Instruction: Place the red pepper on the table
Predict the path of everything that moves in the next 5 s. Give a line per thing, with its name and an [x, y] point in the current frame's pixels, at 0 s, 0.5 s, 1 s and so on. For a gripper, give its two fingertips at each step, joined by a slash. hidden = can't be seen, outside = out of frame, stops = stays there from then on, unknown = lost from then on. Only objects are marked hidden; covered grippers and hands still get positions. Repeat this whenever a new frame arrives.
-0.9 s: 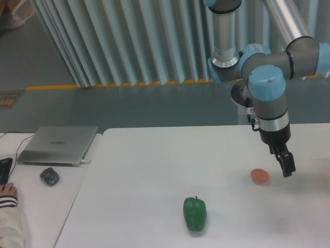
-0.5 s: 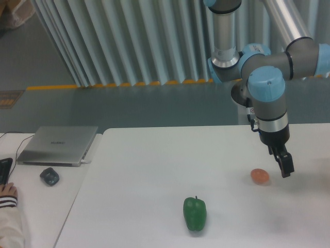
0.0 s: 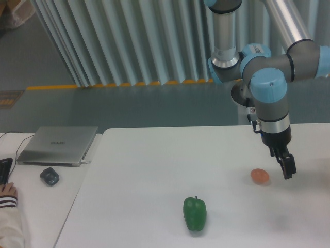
gripper: [287, 176]/[274, 155] [305, 180]/[288, 160] [312, 179]/[294, 160] outside outside outside outside outside outside outside outside

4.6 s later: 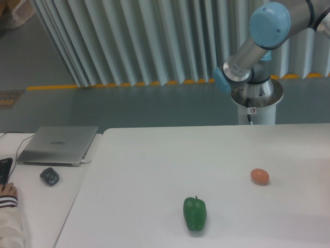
red pepper: hidden hidden hidden hidden hidden hidden hidden hidden [319, 191] [299, 201] [287, 207]
gripper: outside outside outside outside outside outside outside outside [312, 195]/[304, 187] [303, 208]/[295, 202] [286, 213]/[279, 207]

